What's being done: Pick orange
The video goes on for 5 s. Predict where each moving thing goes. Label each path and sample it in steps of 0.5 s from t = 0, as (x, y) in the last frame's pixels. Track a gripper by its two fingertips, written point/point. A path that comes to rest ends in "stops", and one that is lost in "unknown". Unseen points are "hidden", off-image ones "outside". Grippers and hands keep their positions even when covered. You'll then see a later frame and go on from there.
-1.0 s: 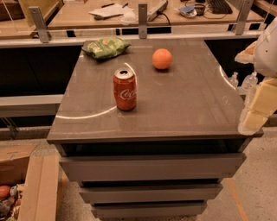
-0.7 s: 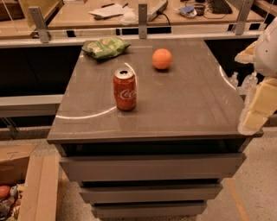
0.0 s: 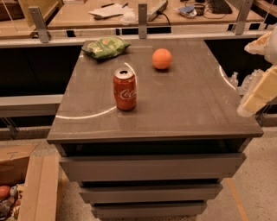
orange: (162, 59) (162, 59) (162, 59) (162, 59) (162, 59) (162, 59) (162, 59) (162, 59) (162, 59) (162, 57) (162, 54)
robot gripper: (242, 112)/(246, 48) (231, 95)/(239, 41) (214, 84)/(223, 39) (197, 78)/(211, 41) (185, 75)/(202, 43) (174, 74)/(194, 46) (164, 72)/(186, 47) (159, 70)/(180, 48) (152, 68)/(171, 48) (152, 62)/(162, 49) (152, 57)/(162, 44)

